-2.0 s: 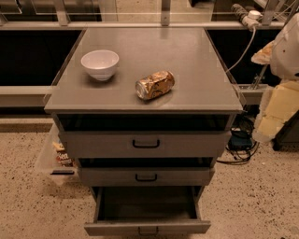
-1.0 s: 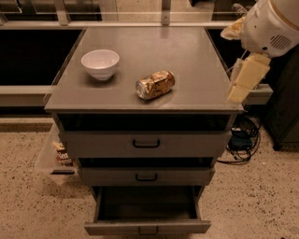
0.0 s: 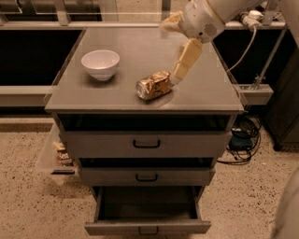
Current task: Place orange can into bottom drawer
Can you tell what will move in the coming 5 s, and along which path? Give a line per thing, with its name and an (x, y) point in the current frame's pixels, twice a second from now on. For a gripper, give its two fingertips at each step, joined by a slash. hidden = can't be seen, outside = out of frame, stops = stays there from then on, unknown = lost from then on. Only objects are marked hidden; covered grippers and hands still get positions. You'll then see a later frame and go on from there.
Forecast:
robot gripper: (160, 27)/(173, 82) (157, 36)/(170, 88) (153, 45)/(166, 95) (157, 56)/(167, 104) (157, 57)/(166, 105) (154, 55)/(164, 102) (151, 52)/(162, 99) (149, 58)/(159, 105) (146, 64)/(157, 110) (144, 70)/(151, 105) (143, 77)/(147, 99)

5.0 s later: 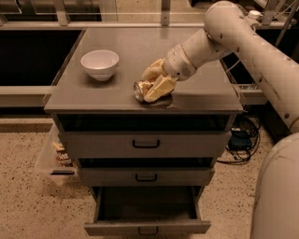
orange can: (154, 89) (154, 89) (154, 89) (156, 92) (163, 105) (168, 119) (168, 131) (167, 153) (167, 170) (169, 176) (169, 178)
robot gripper: (143, 77)/(147, 99) (143, 78)/(146, 99) (143, 78)/(146, 98) (145, 80)/(148, 100) (153, 90)/(154, 112) (158, 102)/(158, 127) (158, 115)/(156, 139) (160, 138)/(157, 159) (161, 156)/(156, 175) (164, 163)/(158, 180) (164, 165)/(157, 182)

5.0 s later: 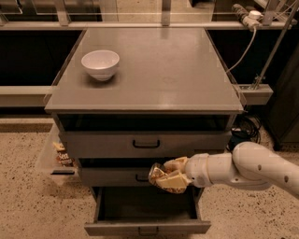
orange can: (169, 178) (169, 186) (171, 191) (171, 193) (171, 201) (170, 207) (170, 210) (170, 209) stops
robot gripper: (164, 165)/(157, 182) (166, 173)/(159, 189) (171, 178)/(162, 192) (171, 181)/(162, 194) (171, 190)/(161, 201) (171, 197)/(162, 206) (171, 199)/(161, 209) (170, 199)/(161, 208) (170, 197)/(161, 204) stops

